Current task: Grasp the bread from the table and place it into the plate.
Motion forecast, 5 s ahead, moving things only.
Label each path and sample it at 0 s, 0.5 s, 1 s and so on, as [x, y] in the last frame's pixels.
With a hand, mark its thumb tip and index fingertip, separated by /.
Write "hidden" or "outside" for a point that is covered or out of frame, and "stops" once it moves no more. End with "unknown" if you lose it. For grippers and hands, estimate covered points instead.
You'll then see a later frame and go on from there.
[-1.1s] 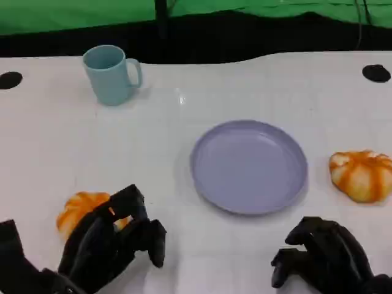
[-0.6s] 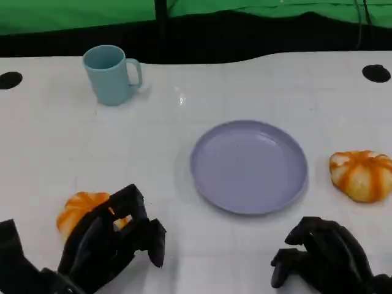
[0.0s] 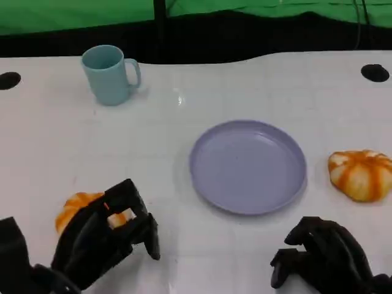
orange striped bread roll: [94, 221] [94, 221] [94, 221] [94, 221] [95, 219] [100, 212] [116, 183] [132, 164] [194, 122] [219, 132] [245, 141]
left black robot hand: [156, 258]/[146, 224] [138, 240]/[158, 191] [114, 249]/[136, 183] [88, 255]/[114, 197] [89, 246]/[111, 201] [99, 238]/[113, 199] [124, 211]/[119, 171] [139, 196]/[137, 156] [195, 158]/[200, 118] [216, 164]/[227, 125] [238, 170]/[254, 133]

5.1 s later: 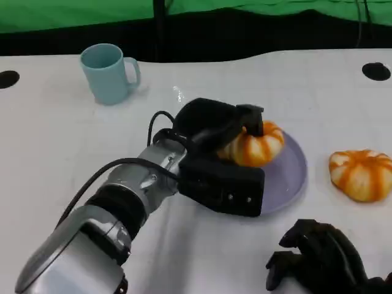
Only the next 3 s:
orange striped bread roll: [250, 143] [262, 164] [267, 176] stops
left black robot hand: [242, 171]/[259, 134] [238, 180]/[261, 135] [236, 183]/[262, 128] [234, 180]/[256, 117] [223, 169]/[240, 122] [201, 202]/[205, 162] [178, 247]/[167, 209]

